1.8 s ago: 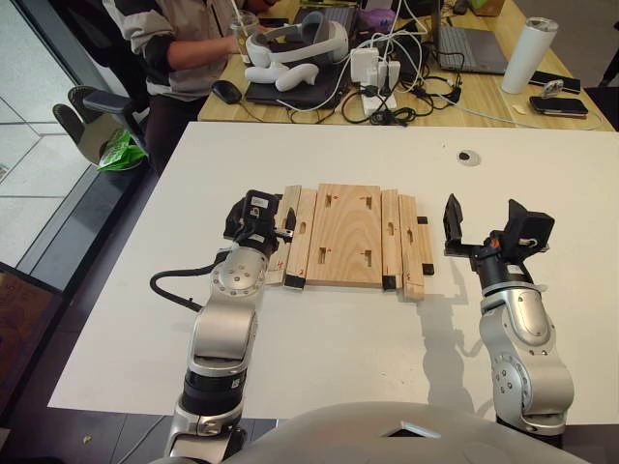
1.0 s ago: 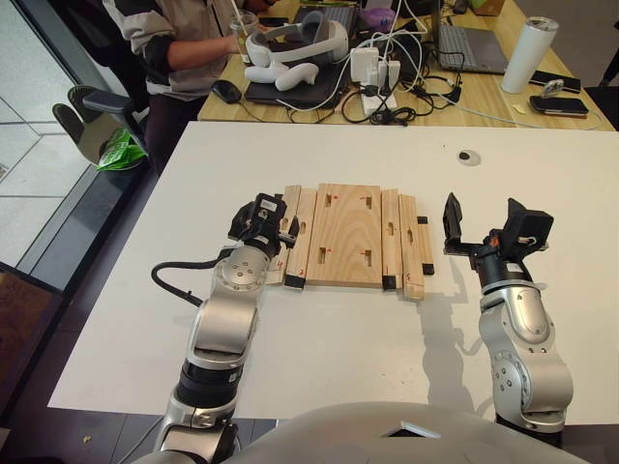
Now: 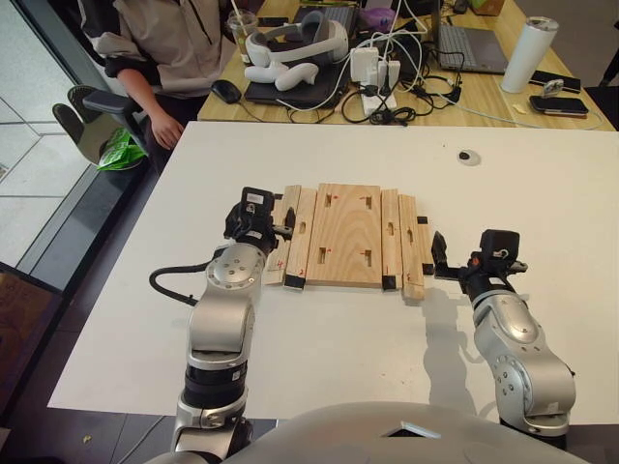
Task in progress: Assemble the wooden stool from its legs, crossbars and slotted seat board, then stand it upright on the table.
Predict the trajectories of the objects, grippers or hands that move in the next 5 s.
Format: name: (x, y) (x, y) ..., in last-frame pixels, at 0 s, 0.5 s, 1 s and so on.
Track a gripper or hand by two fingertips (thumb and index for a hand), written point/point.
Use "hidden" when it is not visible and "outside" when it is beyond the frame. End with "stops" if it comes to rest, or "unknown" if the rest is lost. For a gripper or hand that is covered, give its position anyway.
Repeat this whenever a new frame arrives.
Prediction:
wooden leg marked 4: (283, 235) (283, 235) (283, 235) (283, 235) (283, 235) (283, 235) (283, 235) (283, 235) (290, 235) (301, 236) (305, 237)
wooden leg marked 2: (301, 239) (301, 239) (301, 239) (301, 239) (301, 239) (301, 239) (301, 239) (301, 239) (308, 239) (319, 240) (323, 240)
slotted wooden seat board: (346, 235) (346, 235) (346, 235) (346, 235) (346, 235) (346, 235) (346, 235) (346, 235) (354, 235) (365, 234) (368, 234)
wooden leg with black tip: (391, 240) (391, 240) (391, 240) (391, 240) (391, 240) (391, 240) (391, 240) (391, 240) (399, 239) (410, 237) (413, 236)
wooden leg marked 3: (411, 247) (411, 247) (411, 247) (411, 247) (411, 247) (411, 247) (411, 247) (411, 247) (419, 246) (430, 243) (434, 243)
short wooden crossbar with black ends: (426, 246) (426, 246) (426, 246) (426, 246) (426, 246) (426, 246) (426, 246) (426, 246) (434, 244) (444, 241) (448, 241)
left gripper: (237, 205)/(291, 207) (223, 213)/(277, 212) (221, 205)/(268, 215) (225, 207)/(270, 221) (230, 208)/(272, 225) (236, 207)/(278, 224) (243, 206)/(284, 224) (239, 208)/(280, 225) (240, 212)/(281, 229) (249, 217)/(289, 228) (260, 222)/(287, 227)
right gripper: (437, 232)/(487, 238) (437, 250)/(489, 246) (437, 182)/(494, 188) (442, 172)/(497, 183) (446, 164)/(499, 179) (447, 164)/(499, 179) (447, 164)/(500, 180) (445, 163)/(497, 179) (444, 153)/(495, 167) (448, 143)/(500, 158) (457, 138)/(509, 156)
hand on the left: (183, 130)/(178, 146) (197, 114)/(195, 125) (196, 113)/(194, 123) (198, 110)/(196, 120) (201, 106)/(198, 116) (203, 99)/(202, 109) (206, 92)/(206, 101) (206, 85)/(208, 93) (150, 48)/(164, 56) (149, 96)/(153, 111) (172, 138)/(164, 152)

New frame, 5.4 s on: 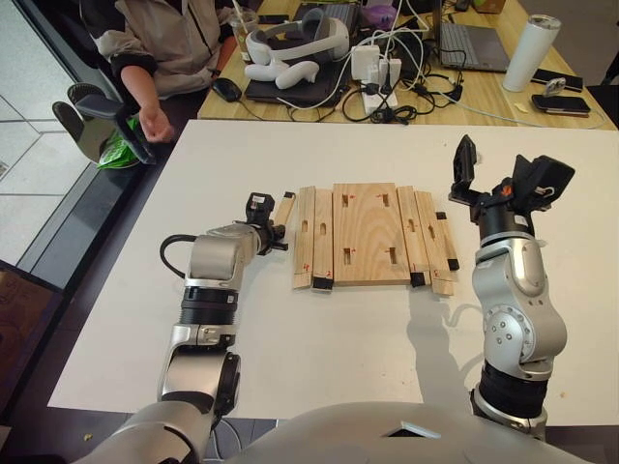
short wooden crossbar with black ends: (281, 216) (234, 165) (349, 124) (397, 113) (401, 124) (405, 125) (425, 176) (436, 207) (432, 205) (427, 203) (422, 198)
left gripper: (272, 223)/(282, 226) (227, 178)/(240, 181) (327, 137)/(343, 151) (370, 126)/(386, 144) (373, 134)/(389, 153) (372, 139)/(391, 164) (360, 158)/(379, 186) (340, 179)/(362, 201) (319, 196)/(347, 209) (299, 213)/(333, 217) (302, 218)/(335, 220)
right gripper: (466, 134)/(518, 155) (453, 136)/(504, 154) (428, 106)/(460, 114) (418, 94)/(437, 98) (417, 94)/(429, 96) (418, 97)/(432, 96) (427, 157)/(440, 154) (433, 192)/(445, 190) (432, 188)/(444, 187) (431, 183)/(443, 183) (424, 179)/(437, 180)
hand on the left: (171, 130)/(162, 138) (201, 104)/(200, 115) (182, 75)/(205, 93) (174, 89)/(194, 107) (173, 131)/(171, 145) (177, 115)/(177, 130) (184, 126)/(179, 138) (190, 105)/(191, 114) (211, 59)/(217, 66) (231, 12)/(242, 17) (246, 9)/(262, 13)
hand on the right: outside outside (200, 79)/(196, 88) outside outside outside outside outside outside (248, 4)/(257, 15) (255, 4)/(263, 14)

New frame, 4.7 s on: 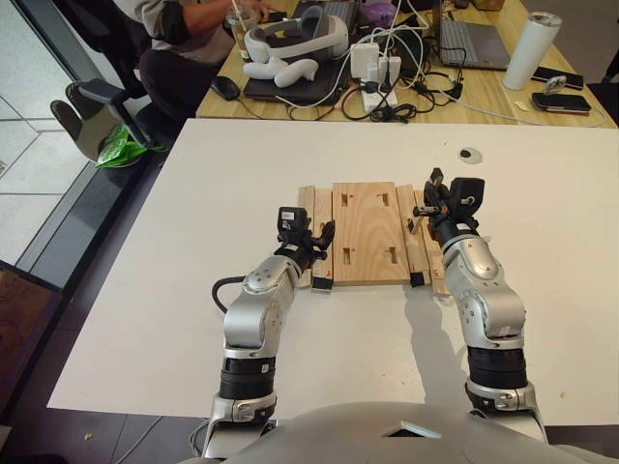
short wooden crossbar with black ends: (424, 201) (420, 196) (417, 189) (415, 170) (409, 154) (398, 155) (383, 175) (425, 195) (425, 212) (431, 213) (424, 209)
left gripper: (299, 218)/(334, 220) (304, 218)/(337, 220) (311, 217)/(339, 219) (339, 199)/(362, 208) (365, 185)/(388, 201) (370, 186)/(397, 203) (352, 189)/(375, 198) (324, 222)/(349, 229) (318, 236)/(343, 241) (321, 235)/(345, 239) (323, 226)/(348, 229)
right gripper: (427, 182)/(440, 183) (421, 177)/(434, 178) (417, 170)/(431, 171) (416, 148)/(431, 149) (411, 129)/(429, 131) (403, 131)/(421, 133) (397, 158)/(410, 155) (426, 176)/(437, 174) (424, 194)/(435, 193) (432, 196)/(445, 195) (426, 194)/(438, 193)

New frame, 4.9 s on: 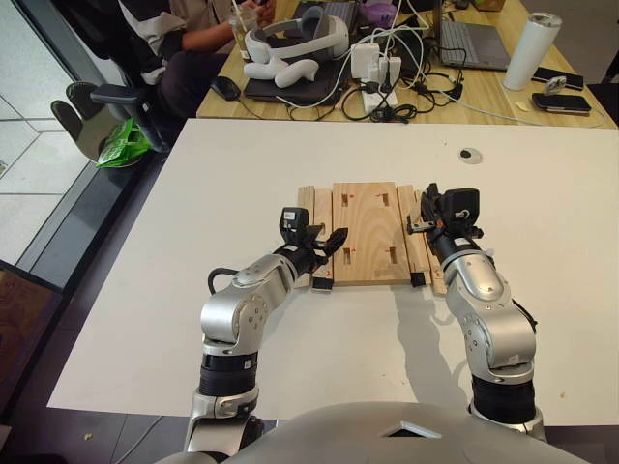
short wooden crossbar with black ends: (422, 209) (428, 209) (422, 203) (421, 203) (423, 206) (424, 204) (423, 205) (423, 206) (422, 207) (422, 206) (394, 218)
left gripper: (322, 226)/(347, 229) (324, 226)/(349, 230) (323, 223)/(349, 226) (323, 218)/(349, 220) (321, 215)/(348, 218) (321, 214)/(348, 217) (290, 193)/(327, 191) (260, 173)/(305, 166) stops
right gripper: (424, 194)/(436, 193) (431, 193)/(444, 193) (423, 186)/(435, 186) (421, 187)/(433, 187) (424, 191)/(437, 190) (444, 99)/(469, 98) (426, 114)/(448, 113) (408, 130)/(426, 128) (440, 102)/(452, 101) (438, 185)/(449, 187) (429, 171)/(445, 173)

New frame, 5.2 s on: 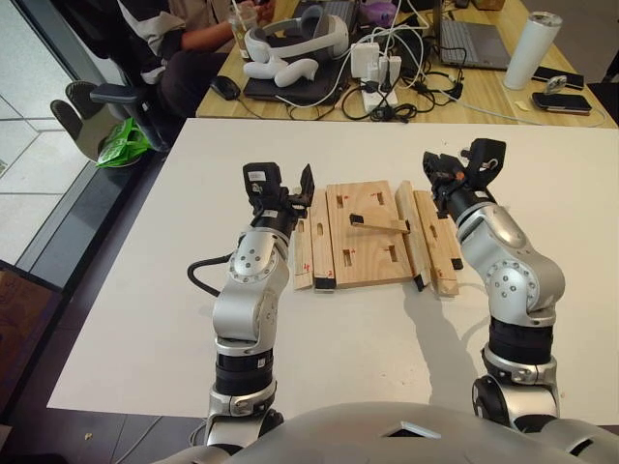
short wooden crossbar with black ends: (380, 223) (380, 223) (380, 226) (378, 230) (375, 234) (373, 237) (373, 237) (373, 237) (375, 222) (380, 185) (384, 149)
wooden leg marked 4: (303, 238) (303, 238) (301, 239) (296, 241) (291, 243) stops
wooden leg marked 2: (321, 241) (321, 241) (320, 241) (316, 242) (310, 244) stops
slotted wooden seat board: (367, 235) (367, 235) (365, 235) (361, 237) (357, 241) stops
wooden leg with black tip: (413, 235) (414, 235) (415, 233) (412, 234) (408, 236) (406, 237) (406, 237) (406, 237) (409, 224) (415, 191) (421, 158)
left gripper: (259, 171)/(309, 164) (270, 173)/(319, 168) (273, 173)/(322, 169) (268, 172)/(317, 168) (263, 172)/(311, 166) (259, 171)/(308, 164) (260, 170)/(309, 163) (261, 170)/(310, 163) (257, 172)/(306, 165) (247, 180)/(295, 171) (237, 187)/(285, 178)
right gripper: (426, 153)/(444, 155) (410, 185)/(422, 184) (403, 196)/(413, 194) (402, 198)/(411, 193) (401, 198)/(410, 191) (397, 199)/(406, 191) (387, 202)/(397, 194) (377, 204)/(388, 196) (384, 193)/(396, 186) (415, 160)/(428, 157) (446, 127)/(460, 127)

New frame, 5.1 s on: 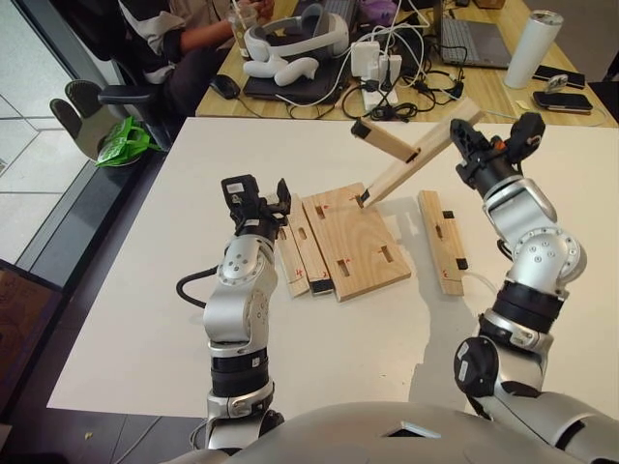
short wooden crossbar with black ends: (385, 141) (394, 182) (397, 205) (392, 219) (392, 233) (397, 231) (399, 225) (400, 218) (400, 228) (393, 214) (389, 211)
wooden leg with black tip: (422, 152) (433, 189) (442, 196) (442, 199) (444, 209) (449, 206) (450, 202) (452, 194) (452, 201) (442, 185) (439, 184)
left gripper: (235, 188)/(282, 179) (231, 205)/(277, 195) (220, 204)/(267, 191) (209, 198)/(257, 183) (198, 195)/(247, 178) (193, 193)/(240, 174) (192, 194)/(238, 173) (193, 194)/(237, 172) (192, 198)/(234, 174) (200, 194)/(242, 170) (204, 188)/(248, 163)
right gripper: (453, 121)/(466, 121) (463, 155)/(475, 156) (464, 164)/(478, 165) (460, 174)/(476, 173) (461, 191)/(481, 188) (468, 190)/(488, 186) (470, 184)/(489, 179) (470, 174)/(489, 168) (470, 187)/(491, 180) (457, 162)/(477, 157) (454, 160)/(474, 156)

